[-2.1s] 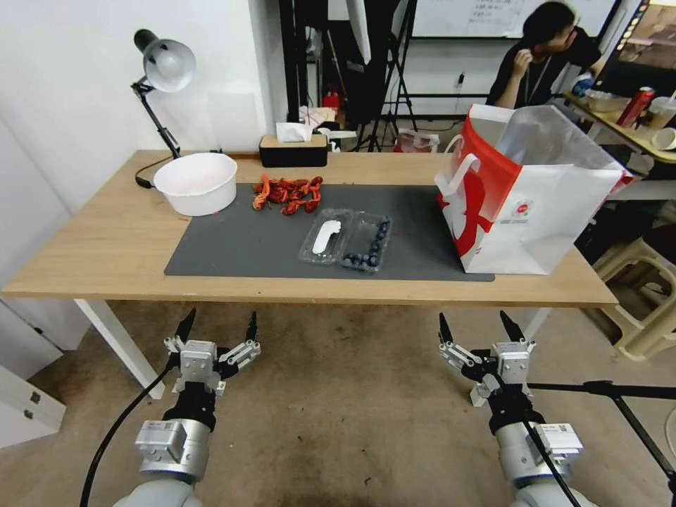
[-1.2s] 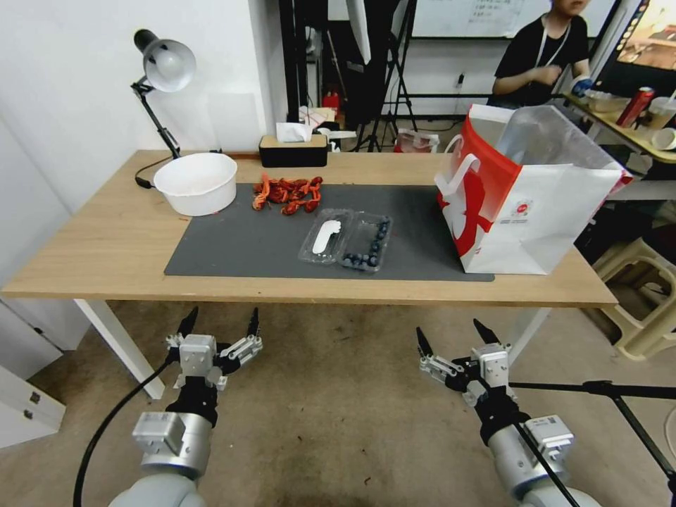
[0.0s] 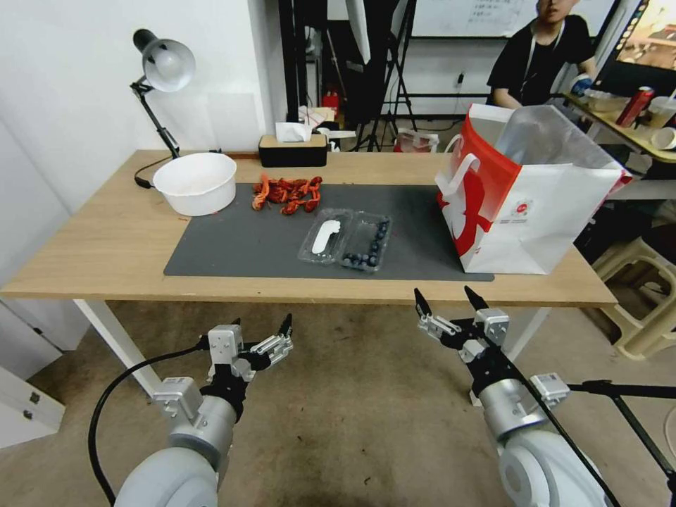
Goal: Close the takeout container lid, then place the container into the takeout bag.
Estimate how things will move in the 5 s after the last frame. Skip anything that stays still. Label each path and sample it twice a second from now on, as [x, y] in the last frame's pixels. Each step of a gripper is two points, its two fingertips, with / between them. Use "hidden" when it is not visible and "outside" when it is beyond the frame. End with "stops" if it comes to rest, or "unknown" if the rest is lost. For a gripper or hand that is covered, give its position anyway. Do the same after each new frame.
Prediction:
robot's left gripper: [242, 321]/[291, 316] [238, 322]/[286, 317] [235, 327]/[283, 321] [234, 331]/[281, 325] [232, 333]/[280, 326] [231, 332]/[279, 325] [231, 332]/[279, 325] [230, 331]/[278, 324] stops
robot's right gripper: [465, 288]/[416, 291] [452, 272]/[410, 271] [430, 253]/[389, 251] [424, 259]/[382, 256] [414, 258]/[372, 255] [413, 263]/[372, 260] [416, 263]/[375, 260] [425, 261]/[383, 257] [435, 260]/[394, 256] [438, 256]/[396, 251] [449, 222]/[403, 230]

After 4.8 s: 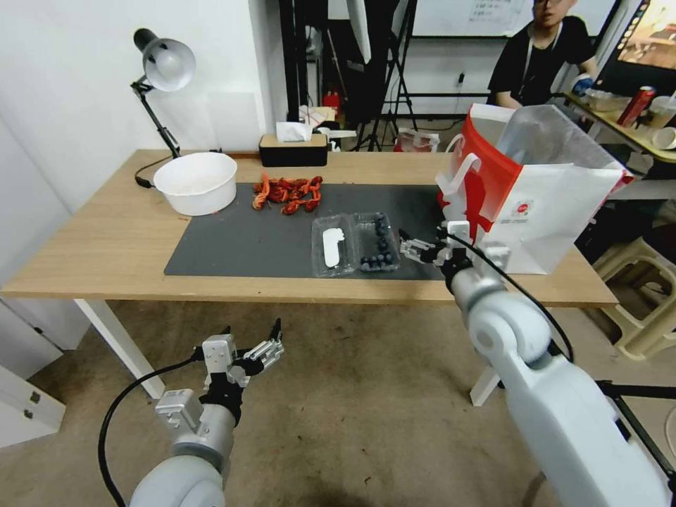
robot's left gripper: [232, 328]/[280, 321] [236, 326]/[283, 319] [254, 324]/[297, 313] [305, 305]/[328, 275] [347, 296]/[365, 263] [354, 277]/[372, 243] [352, 277]/[369, 243] [353, 279]/[370, 245] [354, 276]/[370, 242] [353, 274]/[369, 239] [349, 273]/[365, 239]
robot's right gripper: [445, 231]/[401, 231] [462, 235]/[413, 248] [490, 282]/[438, 293] [471, 290]/[422, 301] [475, 307]/[425, 316] [475, 310]/[425, 318] [475, 311]/[424, 320] stops

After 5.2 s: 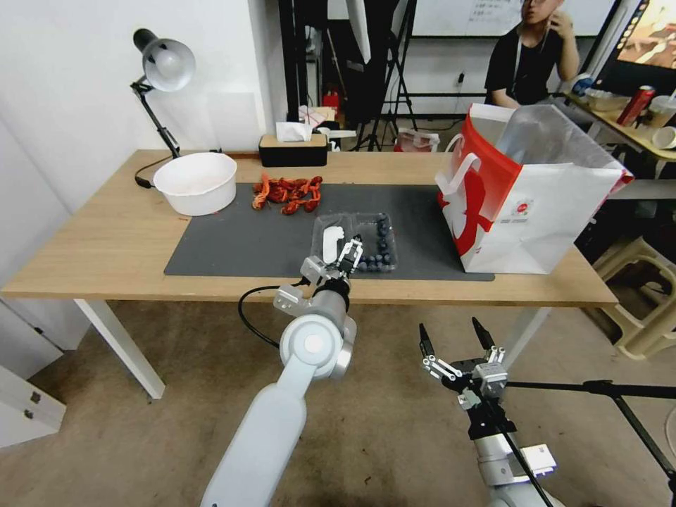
clear plastic blueberry container: [354, 242] [355, 237] [362, 235] [366, 234] [369, 233] [373, 233] [376, 231] [377, 231] [379, 234] stops
robot's left gripper: [346, 272]/[361, 237] [346, 262]/[359, 227] [345, 253]/[357, 220] [344, 245]/[358, 213] [344, 234]/[359, 204] [363, 236]/[382, 209] [374, 234]/[396, 209] [385, 236]/[411, 212] [389, 245]/[414, 227] [393, 246]/[401, 242] [392, 247]/[392, 247]
robot's right gripper: [472, 319]/[422, 326] [470, 321]/[420, 328] [468, 321]/[418, 328] [468, 323]/[418, 330] [468, 323]/[418, 331] [469, 324]/[419, 332] [469, 325]/[419, 332] [472, 323]/[421, 330] [475, 319]/[423, 325] [478, 290]/[433, 289] [474, 258]/[452, 239]

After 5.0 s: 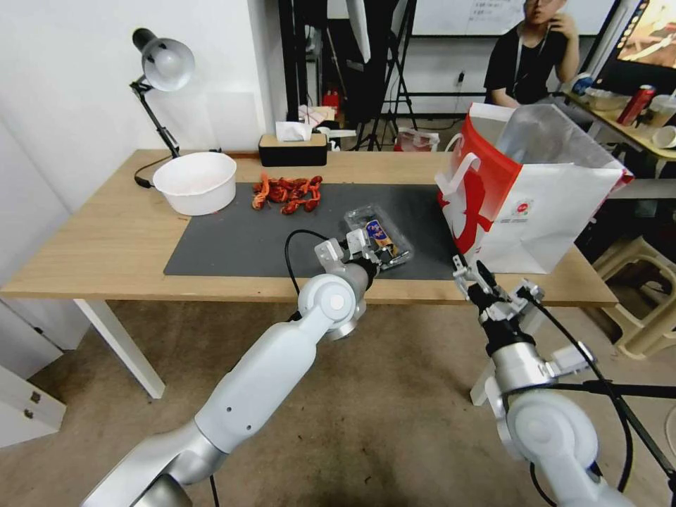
clear plastic blueberry container: [379, 238] [378, 238] [378, 239] [378, 239] [378, 239] [377, 239] [375, 238] [375, 233] [375, 228] [429, 161] [500, 81]
robot's left gripper: [392, 247]/[393, 247] [392, 248]/[392, 248] [390, 248]/[390, 248] [388, 249]/[388, 249] [388, 248]/[388, 248] [385, 248]/[385, 248] [384, 246]/[385, 246] [382, 243]/[382, 243] [343, 233]/[343, 233] [293, 272]/[312, 270] [266, 282]/[307, 278]
robot's right gripper: [476, 260]/[453, 241] [451, 240]/[435, 215] [437, 236]/[416, 212] [417, 237]/[394, 214] [405, 244]/[381, 222] [398, 244]/[377, 224] [392, 243]/[383, 234] [391, 238]/[391, 238] [386, 224]/[386, 224] [388, 178]/[387, 178] [496, 82]/[495, 82]

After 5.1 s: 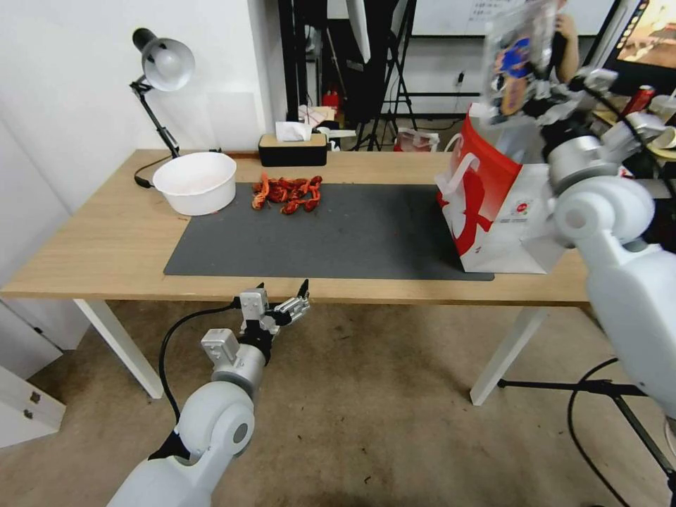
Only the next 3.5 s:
clear plastic blueberry container: [519, 60] [552, 81] hidden hidden hidden hidden hidden hidden
robot's left gripper: [265, 285]/[307, 281] [270, 288]/[312, 284] [269, 288]/[311, 284] [262, 288]/[305, 284] [255, 286]/[299, 284] [253, 290]/[298, 290] [241, 298]/[286, 298] [238, 309]/[283, 309]
robot's right gripper: [528, 64]/[528, 64] [583, 77]/[583, 77] [569, 104]/[547, 100] [585, 107]/[534, 98] [540, 127]/[484, 133] [512, 208]/[459, 215] [504, 281]/[452, 283] [493, 306]/[444, 307]

